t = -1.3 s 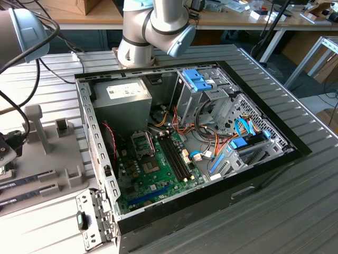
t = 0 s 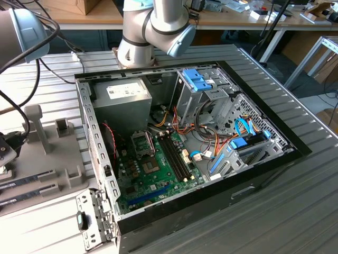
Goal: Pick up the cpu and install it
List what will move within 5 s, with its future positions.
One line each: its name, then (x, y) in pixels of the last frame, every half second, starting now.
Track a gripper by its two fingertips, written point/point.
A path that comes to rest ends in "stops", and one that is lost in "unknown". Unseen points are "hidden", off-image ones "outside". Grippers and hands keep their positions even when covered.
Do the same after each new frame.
gripper: (9, 167)/outside (8, 167)/outside (8, 167)/outside (7, 167)/outside (7, 166)/outside (6, 164)/outside (4, 162)/outside (3, 160)/outside (2, 158)/outside (1, 156)/outside outside

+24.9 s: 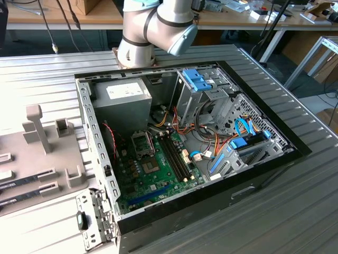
square silver CPU chip: hidden hidden hidden hidden hidden (0, 73) (0, 74) (4, 74) (9, 75) (13, 75) (17, 76)
gripper: outside outside outside (3, 73)/outside (7, 74)/outside (12, 74)/outside (16, 74)/outside (21, 75)/outside (26, 76)/outside (29, 76)/(1, 79) (33, 77)/(5, 80)

